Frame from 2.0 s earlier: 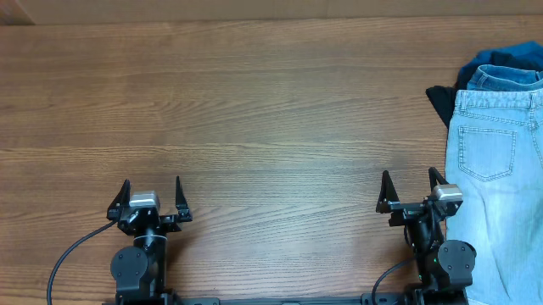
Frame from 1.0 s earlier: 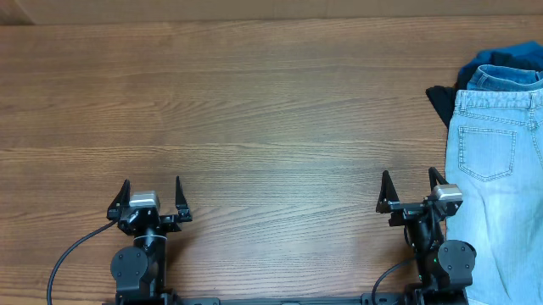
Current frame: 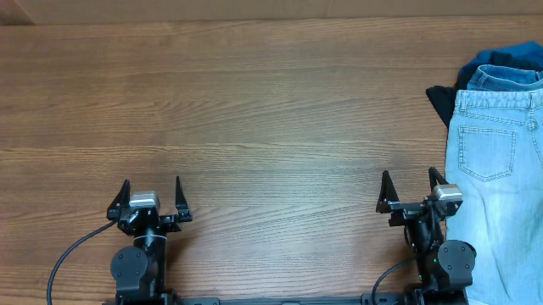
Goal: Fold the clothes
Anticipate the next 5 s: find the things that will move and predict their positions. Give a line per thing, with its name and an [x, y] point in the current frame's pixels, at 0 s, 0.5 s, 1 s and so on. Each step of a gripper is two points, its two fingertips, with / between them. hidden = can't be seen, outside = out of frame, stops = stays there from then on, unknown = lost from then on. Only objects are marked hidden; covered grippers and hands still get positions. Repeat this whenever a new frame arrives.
light blue denim shorts: [528, 197] [528, 197] [528, 197] [528, 197] [528, 197] [528, 197] [528, 197] [528, 197] [528, 197] [528, 196] [511, 171]
robot's right gripper: [384, 171]/[430, 168] [381, 172]/[426, 166] [400, 185]/[456, 158] [436, 175]/[508, 137] [460, 54]/[522, 67] outside outside outside outside outside outside

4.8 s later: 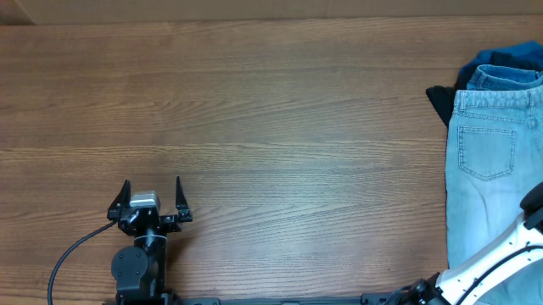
light blue denim shorts: [528, 196] [485, 135] [333, 91] [303, 99] [286, 101] [285, 100] [288, 101] [289, 101] [289, 101] [289, 101] [293, 112]
robot's left gripper: [131, 181]/[179, 177] [131, 181]/[179, 177] [131, 181]/[179, 177] [131, 181]/[179, 177] [150, 170]/[200, 183] [149, 111]/[197, 118] [192, 94]/[222, 93] [207, 87]/[224, 89] [224, 77]/[227, 78] [188, 61]/[214, 71] [219, 60]/[238, 79]
robot's right gripper: outside outside [337, 5]/[337, 5] [273, 26]/[273, 26] [274, 26]/[274, 26] [276, 25]/[276, 25] [277, 24]/[277, 24] [273, 29]/[273, 29] [270, 31]/[270, 31] [269, 35]/[269, 35] [249, 48]/[250, 48]

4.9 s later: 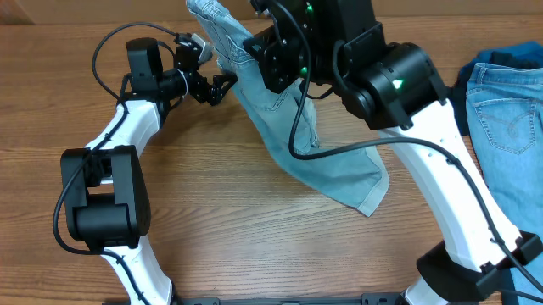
light blue denim shorts: [295, 110] [280, 121] [268, 131] [261, 139] [255, 147] [252, 148] [251, 146] [259, 138] [252, 142] stops
robot's left gripper: [213, 56]/[237, 77] [231, 83]/[231, 83] [213, 83]/[225, 87] [232, 75]/[233, 86] [258, 83]/[257, 88] [232, 59]/[232, 60] [216, 51]/[216, 57] [97, 26]/[106, 44] outside outside [85, 36]/[131, 11]
robot's right gripper: [249, 49]/[249, 49] [250, 46]/[250, 46] [254, 44]/[254, 44] [246, 52]/[246, 52] [245, 50]/[246, 49] [238, 65]/[238, 64] [252, 36]/[252, 36] [247, 30]/[247, 30] [245, 33]/[245, 33] stops

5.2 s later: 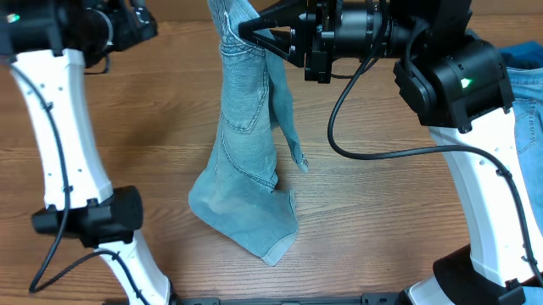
light blue denim shorts: [247, 142] [249, 142] [250, 142] [252, 142] [255, 140] [263, 136] [278, 125] [294, 114] [270, 129] [252, 165] [247, 174]
robot's left gripper: [112, 46]/[156, 25] [159, 47]/[207, 36] [185, 47]/[219, 49] [216, 88]/[228, 97] [242, 107]/[246, 119] [259, 124]/[259, 142] [270, 124]/[269, 138] [265, 138]/[264, 166] [247, 117]/[253, 145] [191, 82]/[206, 95] [131, 82]/[162, 76]
robot's right gripper: [244, 35]/[244, 35] [245, 30]/[245, 30] [248, 34]/[248, 34] [253, 36]/[253, 36] [260, 30]/[260, 30] [261, 28]/[261, 28] [272, 18]/[272, 18] outside outside [238, 106]/[238, 106] [211, 151]/[211, 151]

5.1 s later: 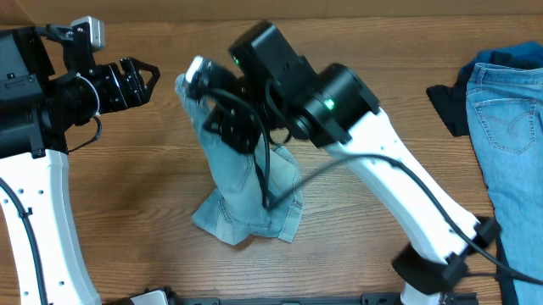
light blue denim shorts: [246, 174] [247, 147] [252, 144] [253, 165] [270, 203] [278, 208] [284, 217] [289, 219] [283, 215] [265, 199] [247, 164]
robot's left gripper: [126, 80]/[159, 73] [120, 77]/[156, 69] [137, 75]/[171, 72] [86, 81]/[141, 77] [192, 74]/[215, 107] [232, 89]/[243, 134] [248, 108]/[253, 147] [278, 137]/[271, 182] [275, 147]/[269, 195] [246, 141]/[249, 176] [166, 95]/[189, 119]
robot's right gripper: [211, 128]/[211, 128] [272, 27]/[272, 27] [256, 45]/[256, 45] [246, 133]/[246, 133] [259, 155]/[259, 155] [274, 169]/[274, 169] [304, 212]/[304, 212] [305, 210]/[305, 210] [297, 159]/[297, 159] [224, 88]/[224, 88] [204, 67]/[208, 56]

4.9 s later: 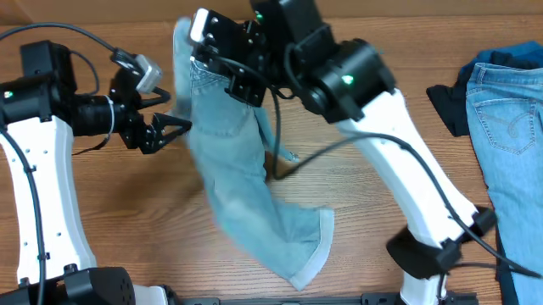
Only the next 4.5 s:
light blue denim shorts: [246, 165] [253, 159] [253, 159] [253, 159] [253, 159] [256, 154] [280, 151] [293, 152] stops
robot's left gripper: [172, 99]/[193, 125] [161, 93]/[187, 112] [173, 93]/[199, 111] [167, 92]/[198, 107] [159, 98]/[192, 100] [159, 98]/[192, 100] [158, 96]/[191, 99] [158, 89]/[190, 93] [224, 108]/[226, 108] [219, 115]/[220, 115]
robot's right gripper: [212, 68]/[212, 68] [249, 37]/[282, 17] [294, 103]/[323, 86] [272, 111]/[293, 90] [261, 113]/[272, 100] [295, 97]/[295, 96] [355, 59]/[355, 59] [376, 59]/[405, 53] [375, 81]/[375, 81] [378, 84]/[378, 84]

